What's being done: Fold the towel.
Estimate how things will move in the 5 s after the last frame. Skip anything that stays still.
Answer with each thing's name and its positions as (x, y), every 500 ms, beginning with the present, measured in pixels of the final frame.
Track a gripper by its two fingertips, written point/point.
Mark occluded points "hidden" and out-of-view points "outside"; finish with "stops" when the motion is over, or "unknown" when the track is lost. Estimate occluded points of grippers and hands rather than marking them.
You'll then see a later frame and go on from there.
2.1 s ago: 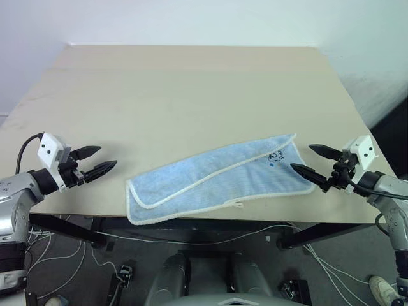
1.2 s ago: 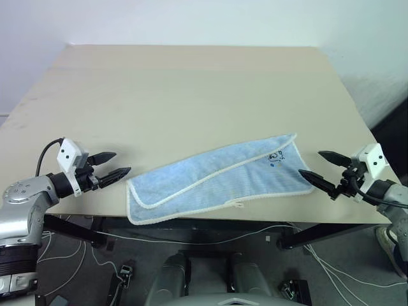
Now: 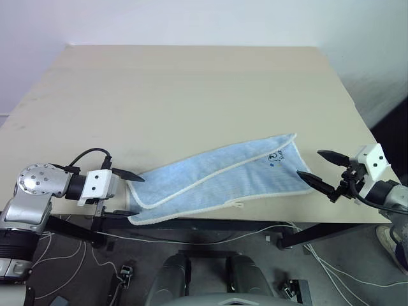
light blue towel: (221, 178) (221, 178) (221, 178) (220, 177) (219, 176) (218, 175) (216, 171) (212, 137) (202, 76) (198, 144) (194, 151)
left gripper: (145, 180)/(140, 213) (153, 185)/(145, 213) (152, 194)/(151, 197) (152, 173)/(152, 177) (149, 167)/(150, 171) (147, 161)/(148, 165) (144, 152)/(145, 156) (124, 104)/(127, 107) (95, 57)/(98, 59) (102, 147)/(104, 149) (103, 146)/(106, 148)
right gripper: (317, 152)/(296, 171) (316, 155)/(295, 174) (316, 154)/(295, 173) (307, 145)/(287, 166) (297, 135)/(286, 157) (287, 124)/(284, 148) (285, 128)/(287, 135) (301, 99)/(301, 103) (318, 56)/(317, 61) (298, 154)/(299, 158) (284, 150)/(284, 154)

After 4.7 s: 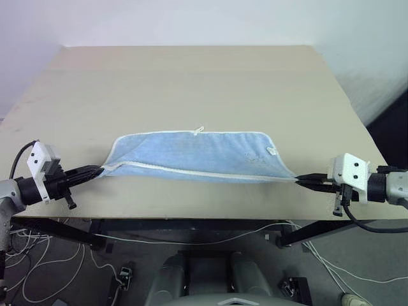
light blue towel: (197, 159) (192, 146) (193, 146) (193, 147) (193, 147) (192, 147) (191, 147) (193, 147) (199, 147) stops
left gripper: (102, 166)/(105, 169) (104, 133)/(106, 135) (110, 133)/(116, 138) (110, 129)/(124, 142) (82, 115)/(108, 127) (110, 128)/(130, 145) (138, 141)/(153, 163) (159, 153)/(170, 178) (163, 153)/(173, 179) (167, 154)/(177, 179) (166, 155)/(178, 178)
right gripper: (295, 177)/(295, 182) (277, 131)/(277, 135) (276, 128)/(273, 138) (275, 123)/(270, 142) (299, 123)/(277, 137) (283, 130)/(271, 146) (266, 137)/(265, 154) (257, 143)/(260, 156) (247, 141)/(248, 150) (237, 140)/(236, 144) (221, 151)/(221, 154)

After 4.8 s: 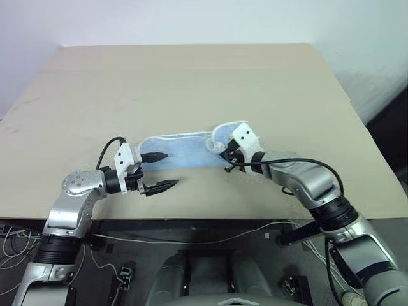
light blue towel: (201, 148) (202, 148) (202, 148) (203, 149) (205, 149) (209, 149) (207, 149) (194, 147) (181, 146) (190, 146) (198, 147)
left gripper: (169, 155)/(179, 180) (162, 156)/(175, 174) (156, 157)/(171, 168) (148, 159)/(162, 162) (149, 156)/(151, 161) (152, 150)/(153, 155) (149, 143)/(150, 147) (137, 133)/(139, 137) (125, 122)/(127, 126) (176, 135)/(178, 138) (218, 158)/(221, 162)
right gripper: (221, 152)/(220, 154) (222, 150)/(221, 153) (223, 147)/(223, 151) (223, 142)/(223, 145) (228, 120)/(227, 123) (233, 115)/(232, 118) (233, 129)/(232, 132) (235, 137)/(235, 139) (238, 144)/(237, 147) (241, 145)/(241, 148) (245, 144)/(244, 147)

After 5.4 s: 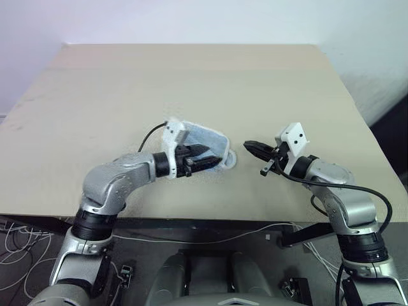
light blue towel: (199, 148) (199, 148) (199, 149) (199, 149) (197, 149) (186, 148) (227, 137) (278, 123) (309, 136) (309, 140) (310, 140)
left gripper: (210, 148)/(222, 159) (194, 136)/(195, 138) (189, 148)/(190, 150) (166, 131)/(167, 133) (162, 133)/(163, 136) (159, 149)/(160, 152) (165, 148)/(165, 151) (171, 146)/(172, 149) (184, 147)/(185, 149) (189, 149)/(189, 151) (190, 149)/(191, 151)
right gripper: (244, 142)/(244, 145) (215, 136)/(214, 139) (213, 149)/(212, 152) (232, 143)/(233, 145) (223, 148)/(225, 152) (193, 149)/(197, 154) (229, 137)/(231, 142) (280, 122)/(281, 128) (309, 140)/(309, 146) (310, 143)/(309, 149) (335, 136)/(329, 159)

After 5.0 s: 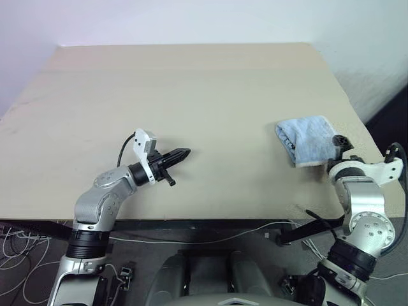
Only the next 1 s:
left gripper: (190, 149)/(191, 151) (168, 146)/(169, 148) (150, 143)/(151, 145)
right gripper: (335, 136)/(329, 159) (292, 134)/(278, 153) (255, 133)/(235, 149)

